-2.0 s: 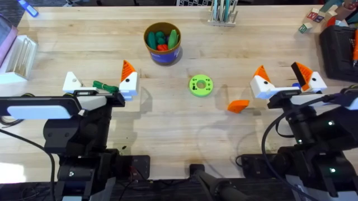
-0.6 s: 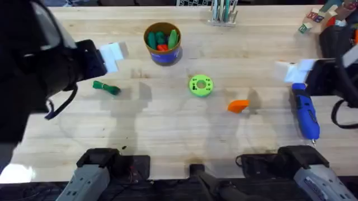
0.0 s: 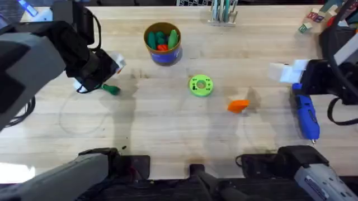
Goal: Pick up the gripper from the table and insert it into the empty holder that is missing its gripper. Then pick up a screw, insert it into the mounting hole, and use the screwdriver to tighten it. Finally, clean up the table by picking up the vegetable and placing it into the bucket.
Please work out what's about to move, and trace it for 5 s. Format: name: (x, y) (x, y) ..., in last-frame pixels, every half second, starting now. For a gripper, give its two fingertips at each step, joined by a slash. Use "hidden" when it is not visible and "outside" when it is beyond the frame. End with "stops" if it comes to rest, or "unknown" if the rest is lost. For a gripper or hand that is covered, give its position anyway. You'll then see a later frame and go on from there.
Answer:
orange gripper finger piece: (238, 106) (238, 106) (238, 106) (238, 106) (238, 106) (238, 106) (238, 106) (238, 106) (238, 106) (238, 106) (239, 98)
left gripper: (84, 89)/(119, 73) (156, 71)/(172, 68) (205, 60)/(211, 62) (218, 59)/(229, 55) (158, 64)/(205, 94) (149, 73)/(196, 100) (148, 77)/(193, 103) stops
right gripper: (270, 75)/(281, 71) (270, 75)/(281, 71) (270, 75)/(281, 71) (270, 75)/(281, 71) (270, 75)/(281, 71) (270, 75)/(281, 71) (270, 75)/(281, 71) (270, 74)/(281, 70) (240, 109)/(261, 85) (237, 107)/(252, 89) (236, 99)/(247, 85)

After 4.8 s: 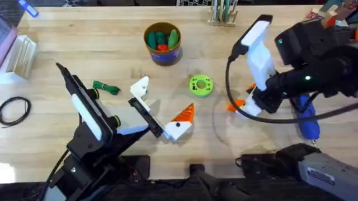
orange gripper finger piece: (238, 106) (240, 86) (242, 67) (236, 55) (201, 71) (166, 87) (159, 86) (153, 84) (151, 83) (150, 85) (149, 86)
left gripper: (148, 77)/(193, 103) (148, 77)/(193, 103) (148, 77)/(193, 103) (148, 77)/(193, 103) (148, 77)/(193, 103) (148, 77)/(193, 103) (145, 77)/(191, 100) (142, 76)/(189, 97) (140, 75)/(187, 95) (142, 76)/(189, 97) (144, 76)/(190, 98)
right gripper: (235, 106)/(247, 91) (237, 87)/(246, 76) (240, 68)/(245, 62) (235, 56)/(238, 54) (204, 70)/(208, 72) (172, 85)/(177, 89) (166, 82)/(171, 88) (160, 79)/(164, 85) (157, 78)/(162, 84) (154, 79)/(159, 85) (152, 80)/(157, 86)

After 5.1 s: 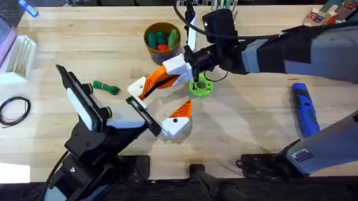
orange gripper finger piece: (149, 87) (146, 85) (146, 84) (150, 86) (154, 87) stops
left gripper: (144, 77)/(191, 99) (139, 76)/(187, 94) (139, 76)/(186, 94) (147, 77)/(190, 98) (160, 80)/(193, 101) (173, 83)/(195, 105) (172, 82)/(195, 104) stops
right gripper: (151, 80)/(157, 87) (146, 78)/(151, 85) (143, 78)/(151, 85) (146, 77)/(157, 84) (153, 76)/(164, 83) (161, 74)/(170, 82) (161, 79)/(168, 85) (161, 83)/(166, 88) (160, 82)/(165, 88) (158, 81)/(163, 87) (157, 81)/(163, 87)

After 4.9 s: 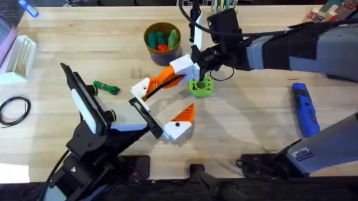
orange gripper finger piece: (154, 87) (160, 89) (162, 90) (162, 90) (160, 90) (159, 90) (154, 87) (151, 87) (154, 88) stops
left gripper: (169, 80)/(194, 103) (175, 83)/(198, 110) (178, 84)/(199, 113) (178, 84)/(199, 113) (176, 83)/(199, 112) (175, 82)/(198, 111) (169, 79)/(194, 103) (166, 78)/(192, 99) (168, 80)/(193, 102) stops
right gripper: (157, 81)/(162, 87) (156, 81)/(164, 85) (159, 77)/(167, 84) (163, 75)/(170, 83) (164, 79)/(170, 86) (165, 82)/(170, 88) (158, 79)/(163, 85) (154, 79)/(159, 84) (156, 77)/(163, 81) (157, 63)/(167, 67) (182, 46)/(194, 47)

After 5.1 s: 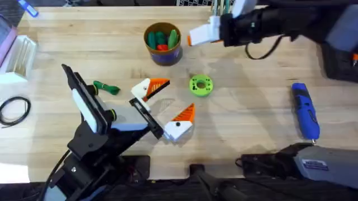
right gripper: (189, 42)/(200, 42) (209, 60)/(220, 56) (202, 74)/(211, 68) (194, 87)/(201, 80) (192, 91)/(197, 86) (194, 86)/(196, 83) (194, 68)/(197, 65) (167, 75)/(170, 73) (149, 86)/(152, 84) (146, 88)/(148, 86) (145, 89)/(148, 87)

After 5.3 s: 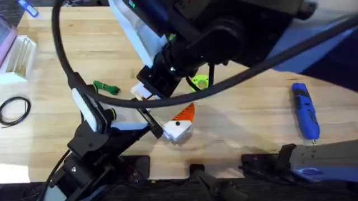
orange gripper finger piece: (155, 88) (155, 88) hidden hidden (156, 88) (163, 93) (168, 97) stops
small black screw: hidden hidden hidden hidden (146, 89) (152, 95) (156, 100) stops
left gripper: (170, 81)/(194, 102) (170, 81)/(194, 102) (170, 81)/(194, 103) (170, 81)/(193, 102) (171, 81)/(193, 102) (176, 87)/(186, 96) (180, 90)/(182, 92) stops
right gripper: (145, 90)/(148, 88) (144, 90)/(148, 87) (139, 85)/(154, 86) (179, 95)/(197, 88) (230, 109)/(249, 91) (247, 105)/(273, 88) (255, 95)/(278, 84) (266, 88)/(279, 83) (280, 93)/(298, 89) (282, 101)/(315, 102) (288, 102)/(311, 101)

